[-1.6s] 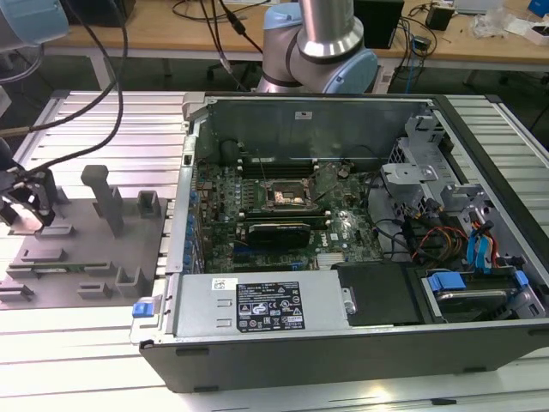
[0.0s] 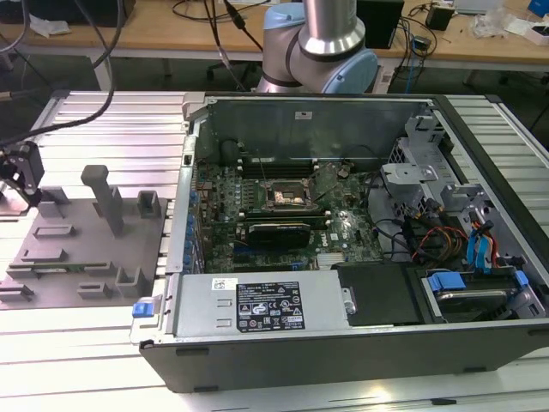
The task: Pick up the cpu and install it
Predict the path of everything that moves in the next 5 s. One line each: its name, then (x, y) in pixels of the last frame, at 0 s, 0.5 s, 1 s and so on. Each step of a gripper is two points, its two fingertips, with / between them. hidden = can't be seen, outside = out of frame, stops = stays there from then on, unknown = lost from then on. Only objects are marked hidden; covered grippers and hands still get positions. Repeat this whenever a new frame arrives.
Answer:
square silver CPU: (11, 202) (8, 194) (5, 187) (2, 180) (0, 175) hidden hidden hidden hidden hidden hidden
gripper: (36, 203)/(3, 203) (30, 195)/outside (25, 188)/outside (20, 180)/outside (16, 175)/outside (10, 166)/outside (4, 158)/outside outside outside outside (22, 123)/outside

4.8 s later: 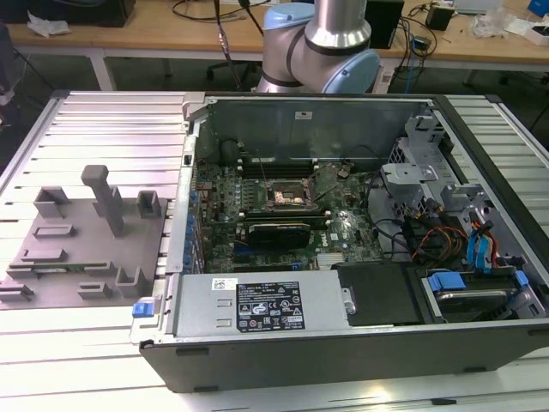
square silver CPU: hidden hidden hidden hidden (62, 119) (79, 119) (96, 119) (112, 119) (134, 119) (151, 118) (169, 118)
gripper: outside (31, 123)/outside (54, 123)/(13, 123) (70, 123)/(30, 123) (87, 123)/(47, 123) (102, 123)/(62, 123) (119, 123)/(80, 123) (136, 123)/(97, 123) (155, 123)/(116, 123) (174, 123)/(135, 123) (190, 123)/(151, 123)

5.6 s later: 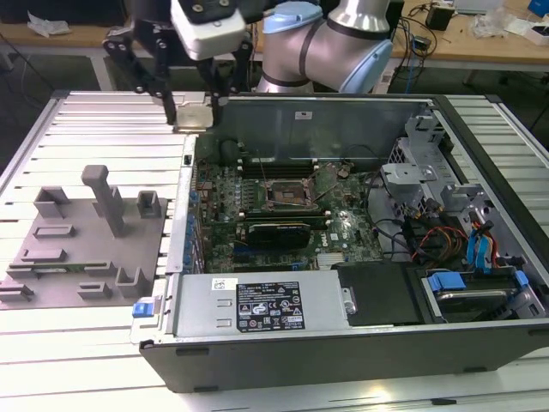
square silver CPU: (194, 118) (217, 119) (240, 119) (263, 119) (283, 119) (297, 119) (299, 123) (301, 125) (304, 128) (307, 130) (309, 133)
gripper: (213, 123)/(174, 123) (236, 123)/(198, 123) (258, 123)/(220, 123) (280, 123)/(243, 123) (302, 123)/(265, 123) (314, 123)/(277, 123) (315, 124)/(278, 124) (317, 130)/(281, 130) (321, 132)/(285, 132) (323, 134)/(287, 134) (325, 135)/(289, 135)

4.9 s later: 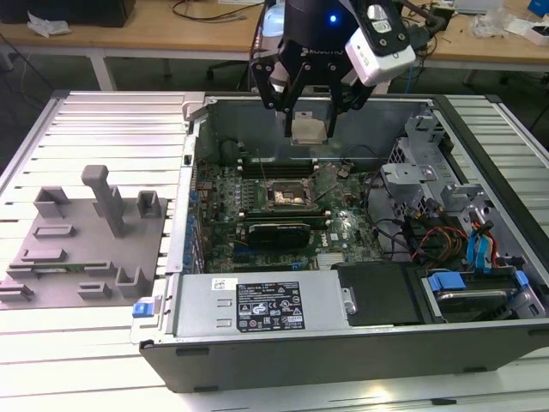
square silver CPU: (309, 132) (309, 137) (308, 144) (306, 152) (305, 154) (303, 156) (302, 158) (300, 161) (299, 163) stops
gripper: (325, 135)/(289, 135) (325, 139)/(290, 139) (324, 146)/(289, 146) (322, 155)/(288, 155) (320, 157)/(287, 157) (318, 158)/(286, 158) (316, 160)/(285, 160) (314, 162)/(284, 163) (313, 165)/(283, 165) stops

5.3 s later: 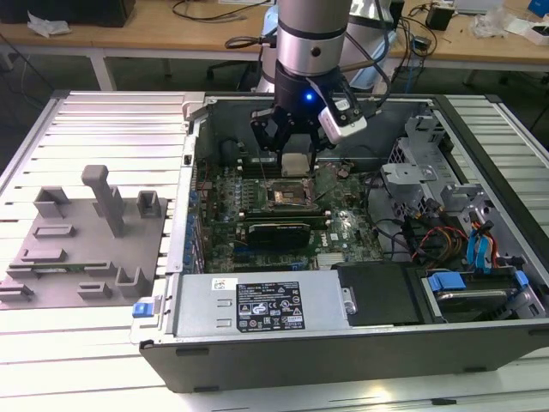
gripper: (308, 167)/(280, 168) (306, 173)/(279, 174) (306, 173)/(279, 174) (306, 173)/(279, 174) (306, 173)/(279, 174) (306, 173)/(279, 174) (306, 174)/(279, 174) (307, 176)/(280, 173) (308, 178)/(282, 172) stops

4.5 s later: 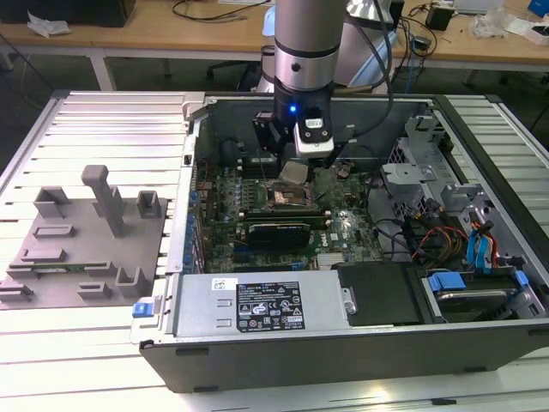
gripper: (308, 179)/(283, 172) (308, 181)/(284, 171) (308, 182)/(285, 171) (307, 184)/(286, 171) (307, 185)/(288, 171) (306, 187)/(289, 171) (305, 188)/(290, 171) (304, 189)/(292, 171) (302, 190)/(293, 172) stops

